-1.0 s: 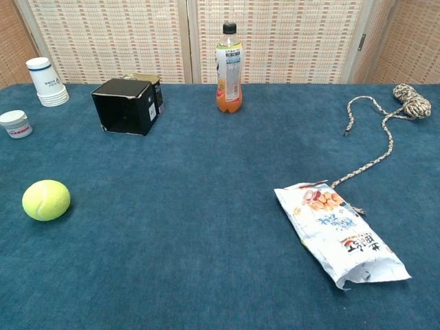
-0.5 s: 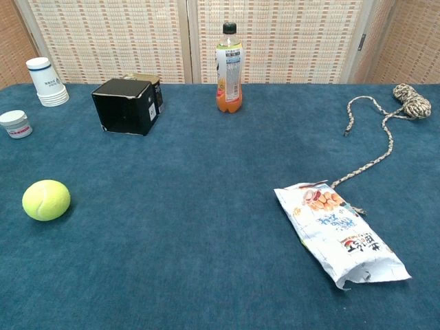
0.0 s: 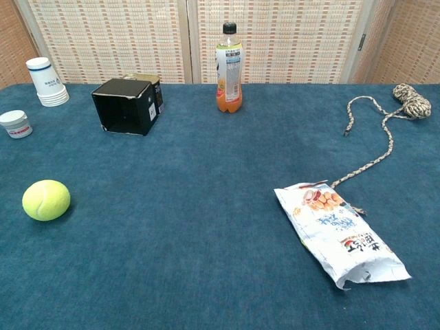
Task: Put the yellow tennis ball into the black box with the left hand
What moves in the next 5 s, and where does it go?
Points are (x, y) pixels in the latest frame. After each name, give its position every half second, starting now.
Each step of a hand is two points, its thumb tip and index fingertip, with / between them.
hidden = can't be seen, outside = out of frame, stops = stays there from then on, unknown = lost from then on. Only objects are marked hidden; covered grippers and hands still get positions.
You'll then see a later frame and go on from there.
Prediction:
yellow tennis ball: (46, 200) (46, 200) (46, 200) (46, 200) (46, 200) (69, 181) (86, 163) (103, 142) (113, 129) (125, 112) (123, 115)
left robot hand: outside outside outside (24, 230)/(8, 234) (49, 230)/(31, 234) (70, 197)/(52, 202) (98, 179)/(82, 182) (115, 158)/(100, 161) (130, 155)/(118, 144) (138, 146)/(139, 112) (134, 155)/(137, 122)

